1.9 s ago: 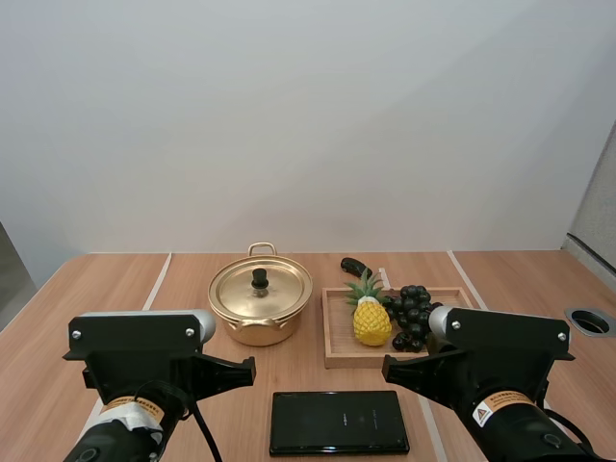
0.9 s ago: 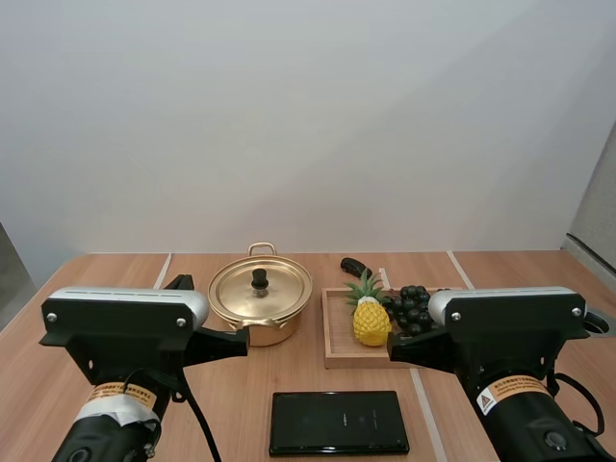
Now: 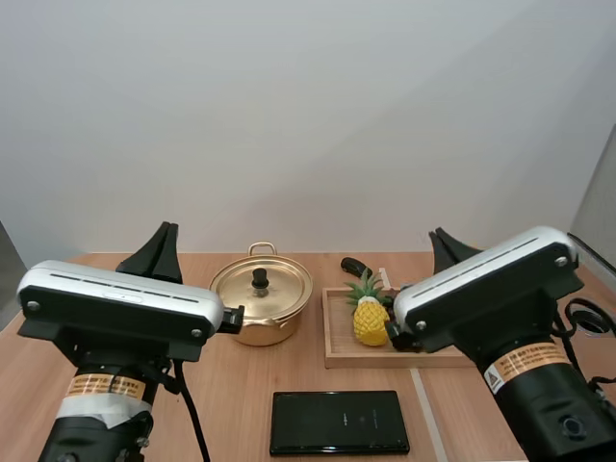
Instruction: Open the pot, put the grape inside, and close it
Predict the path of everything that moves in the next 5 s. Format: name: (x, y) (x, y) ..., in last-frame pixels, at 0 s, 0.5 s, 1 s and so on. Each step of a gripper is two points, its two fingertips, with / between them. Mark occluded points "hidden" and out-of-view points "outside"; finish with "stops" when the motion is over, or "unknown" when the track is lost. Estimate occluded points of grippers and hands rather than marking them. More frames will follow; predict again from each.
robot's left gripper: (171, 229)/(171, 229) (77, 20)/(77, 20) outside (176, 16)/(176, 16) (205, 144)/(205, 144) (207, 167)/(207, 167) (184, 168)/(223, 172) (181, 155)/(232, 163) (209, 212)/(252, 222) (243, 230)/(282, 236) (245, 264)/(283, 269)
robot's right gripper: (442, 232)/(442, 232) (489, 96)/(489, 96) outside (462, 79)/(462, 79) (437, 159)/(437, 159) (433, 214)/(433, 214) (418, 215)/(467, 209) (417, 208)/(470, 200) (417, 207)/(469, 199) (417, 207)/(469, 198) (412, 207)/(464, 200)

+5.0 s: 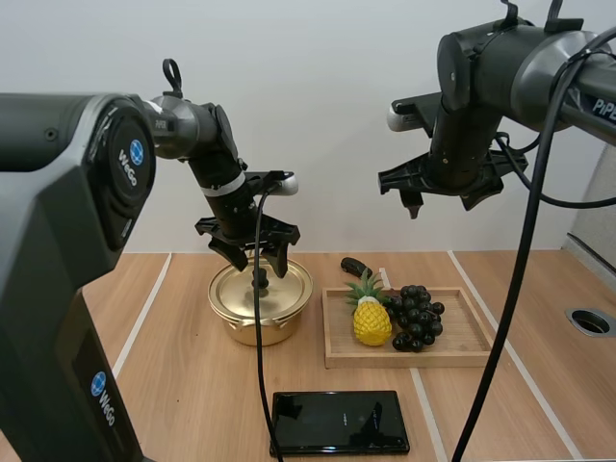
gold pot lid with black knob: (261, 288) (261, 288) (261, 288) (261, 288) (261, 288) (260, 279) (253, 234) (228, 147) (197, 50) (136, 19) (97, 0)
robot's left gripper: (245, 264)/(283, 269) (245, 261)/(282, 268) (244, 253)/(281, 261) (246, 265)/(281, 273) (247, 272)/(280, 279) (254, 275)/(271, 278) (247, 226)/(262, 228) (225, 133)/(243, 136) (182, 21)/(206, 24) outside outside
robot's right gripper: (412, 207)/(464, 200) (411, 207)/(464, 200) (411, 207)/(464, 200) (411, 207)/(463, 201) (411, 208)/(464, 201) (411, 209)/(464, 202) (411, 209)/(464, 203) (411, 209)/(464, 203) (406, 210)/(458, 205) (400, 221)/(450, 217) (407, 264)/(455, 263)

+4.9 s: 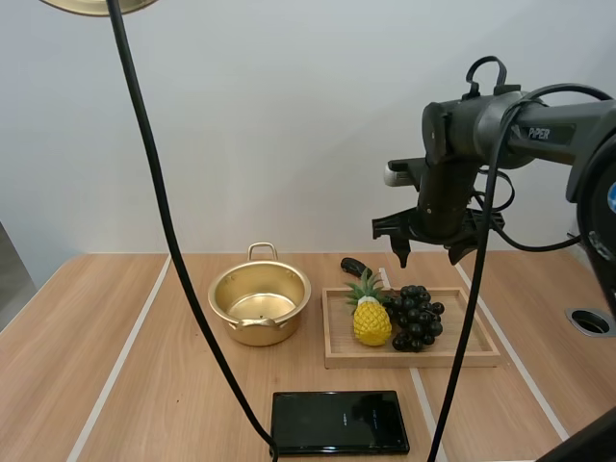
bunch of dark grapes: (414, 317) (414, 317) (414, 317) (412, 320) (418, 293) (425, 213) (417, 141) (391, 88) (311, 102) (260, 169) (244, 234)
robot's right gripper: (403, 257)/(451, 255) (403, 287)/(448, 287) (399, 305)/(444, 305) (400, 325)/(436, 324) (409, 294)/(436, 294) (417, 215)/(445, 215) (432, 114)/(463, 114) (375, 98)/(404, 94) (307, 106)/(329, 96) (249, 183)/(268, 171) (237, 243)/(254, 234)

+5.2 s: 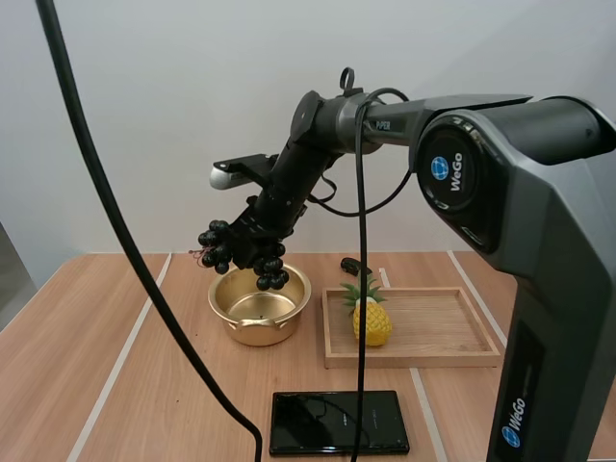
bunch of dark grapes: (244, 253) (250, 287) (263, 292) (264, 295) stops
robot's right gripper: (238, 259)/(255, 250) (245, 294)/(262, 286) (266, 302)/(281, 292) (268, 305)/(284, 295) (261, 307)/(278, 298) (261, 307)/(279, 299) (239, 315)/(270, 297) (230, 275)/(262, 257) (260, 203)/(296, 186) (328, 104)/(374, 100) (394, 49)/(449, 49)

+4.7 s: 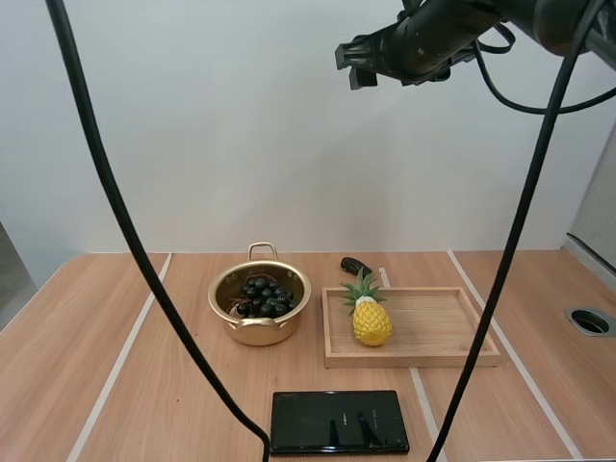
gold pot lid with black knob: hidden hidden hidden (198, 58) (220, 122) (241, 186) (253, 233) (253, 246) (253, 255) (257, 271) (255, 273)
robot's left gripper: outside outside outside (184, 35)/(208, 38) (200, 119)/(220, 123) (226, 175)/(244, 177) (246, 217)/(262, 217) (243, 231)/(259, 233) (246, 241)/(261, 242) (252, 254)/(267, 256) (248, 258)/(262, 261)
robot's right gripper: (354, 76)/(404, 74) (409, 40)/(462, 39) (455, 3)/(455, 3) (456, 14)/(456, 14) (456, 16)/(456, 16) (456, 18)/(457, 18) (470, 14)/(470, 14) outside outside outside (483, 6)/(483, 6)

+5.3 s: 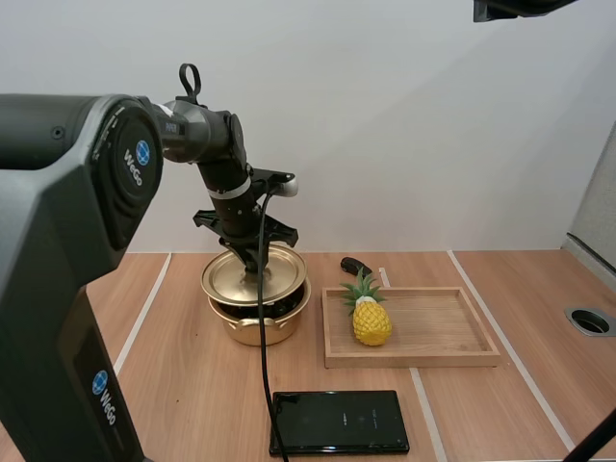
gold pot lid with black knob: (254, 274) (257, 281) (259, 288) stops
robot's left gripper: (251, 257)/(265, 261) (253, 272)/(267, 276) (253, 274)/(267, 278) (249, 273)/(268, 278) (238, 225)/(276, 235) (229, 159)/(268, 172) (221, 27)/(221, 27) outside outside outside outside
robot's right gripper: (483, 6)/(483, 6) (483, 8)/(483, 8) (483, 10)/(483, 10) (483, 10)/(483, 10) (483, 12)/(483, 12) (483, 12)/(483, 12) (484, 2)/(484, 2) outside outside outside outside

